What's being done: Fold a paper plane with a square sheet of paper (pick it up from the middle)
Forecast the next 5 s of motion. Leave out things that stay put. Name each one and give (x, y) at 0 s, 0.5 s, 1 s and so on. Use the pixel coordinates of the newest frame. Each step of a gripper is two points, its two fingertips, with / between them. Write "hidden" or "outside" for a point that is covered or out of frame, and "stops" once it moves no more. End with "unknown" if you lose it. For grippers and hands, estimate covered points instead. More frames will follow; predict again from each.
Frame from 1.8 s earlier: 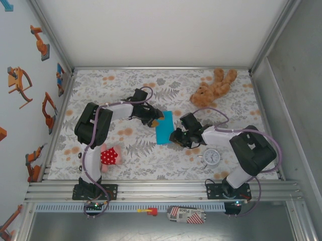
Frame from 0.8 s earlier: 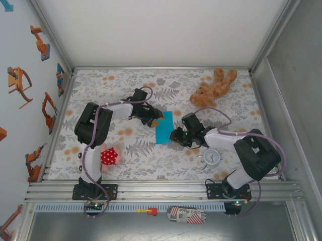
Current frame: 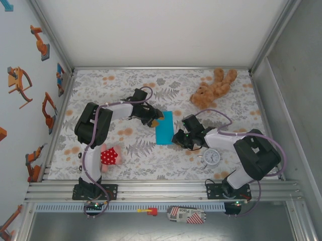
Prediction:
robot's right gripper: (173, 142)/(175, 143) (172, 142)/(175, 144) (171, 141)/(174, 142) (172, 141)/(174, 142) (173, 142)/(174, 143) (173, 141)/(174, 142) (169, 137)/(171, 138) (171, 140)/(172, 140) (172, 140)/(172, 140) (170, 135)/(170, 136) (164, 130)/(164, 130)

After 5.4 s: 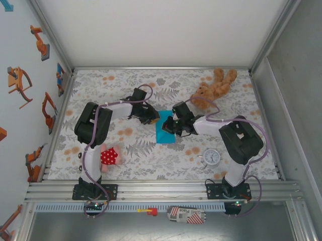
robot's left gripper: (157, 121)/(159, 119) (157, 121)/(159, 119) (157, 121)/(159, 119) (157, 121)/(159, 119) (157, 121)/(159, 119) (157, 121)/(159, 119) (157, 121)/(159, 119) (157, 121)/(159, 119) (148, 116)/(152, 114) (141, 118)/(144, 115) (154, 122)/(154, 122)
robot's right gripper: (162, 129)/(162, 129) (161, 129)/(161, 129) (161, 130)/(161, 130) (161, 130)/(161, 130) (161, 130)/(161, 130) (161, 130)/(161, 130) (161, 130)/(161, 130) (161, 130)/(161, 130) (159, 128)/(162, 130) (156, 126)/(162, 130) (161, 130)/(161, 130)

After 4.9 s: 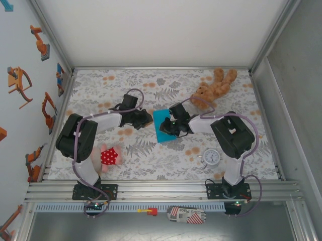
robot's left gripper: (152, 122)/(153, 121) (158, 127)/(158, 127) (158, 129)/(158, 129) (157, 129)/(157, 129) (157, 129)/(157, 129) (157, 129)/(157, 129) (157, 129)/(157, 129) (157, 127)/(158, 127) (158, 126)/(158, 126) (159, 120)/(159, 119) (164, 130)/(164, 130)
robot's right gripper: (160, 130)/(161, 130) (161, 131)/(161, 131) (161, 130)/(161, 131) (161, 129)/(161, 129) (164, 128)/(164, 128) (176, 123)/(176, 123) (167, 125)/(167, 125) (173, 119)/(173, 119) (165, 126)/(165, 126) stops

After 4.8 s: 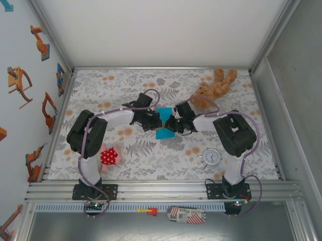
robot's left gripper: (162, 127)/(162, 127) (164, 133)/(164, 133) (163, 134)/(163, 134) (159, 139)/(159, 138) (156, 135)/(156, 135) (159, 134)/(159, 134) (158, 134)/(159, 134) (157, 124)/(159, 123) stops
robot's right gripper: (165, 127)/(165, 127) (165, 127)/(165, 127) (165, 127)/(165, 127) (164, 127)/(165, 127) (164, 127)/(164, 127) (164, 126)/(164, 127) (168, 124)/(172, 126) (167, 124)/(172, 127) (166, 124)/(170, 128) (165, 125)/(168, 128) (165, 125)/(167, 128)

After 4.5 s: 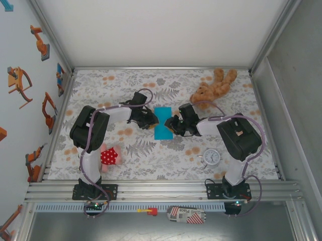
blue folded paper: (163, 123) (163, 123) (163, 123) (163, 123) (162, 120) (158, 108) (154, 100) (154, 98) (153, 100) (135, 101) (135, 110)
robot's left gripper: (156, 126)/(158, 124) (155, 126)/(158, 124) (155, 126)/(158, 124) (155, 126)/(158, 124) (153, 124)/(156, 122) (141, 117)/(149, 108) (147, 108)/(151, 101) (150, 104)/(151, 101) (150, 106)/(150, 105) (135, 106)/(136, 106) (132, 114)/(133, 115)
robot's right gripper: (165, 125)/(168, 128) (165, 125)/(167, 128) (165, 125)/(167, 127) (165, 125)/(166, 127) (163, 124)/(163, 124) (160, 108)/(160, 108) (156, 101)/(156, 101) (157, 100)/(157, 100) (161, 101)/(163, 103) (183, 103)/(190, 105) (193, 104)/(201, 107)

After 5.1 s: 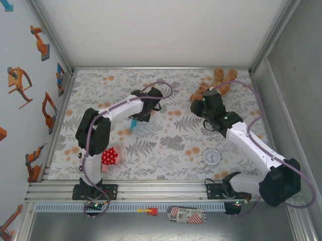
blue folded paper: (136, 112) (138, 115) (139, 118) (144, 120) (151, 121) (158, 123) stops
robot's left gripper: (136, 116)/(137, 117) (148, 123)/(157, 122) (119, 121)/(133, 113) (117, 122)/(131, 114) (126, 124)/(139, 117) (138, 133)/(148, 127) (143, 136)/(151, 132) (146, 136)/(151, 133) (149, 135)/(153, 132) (152, 129)/(155, 127) (151, 126)/(152, 125)
robot's right gripper: (195, 104)/(202, 107) (192, 110)/(198, 112) (150, 120)/(154, 121) (141, 123)/(145, 124) (158, 127)/(162, 127) (160, 121)/(163, 122) (161, 125)/(164, 126) stops

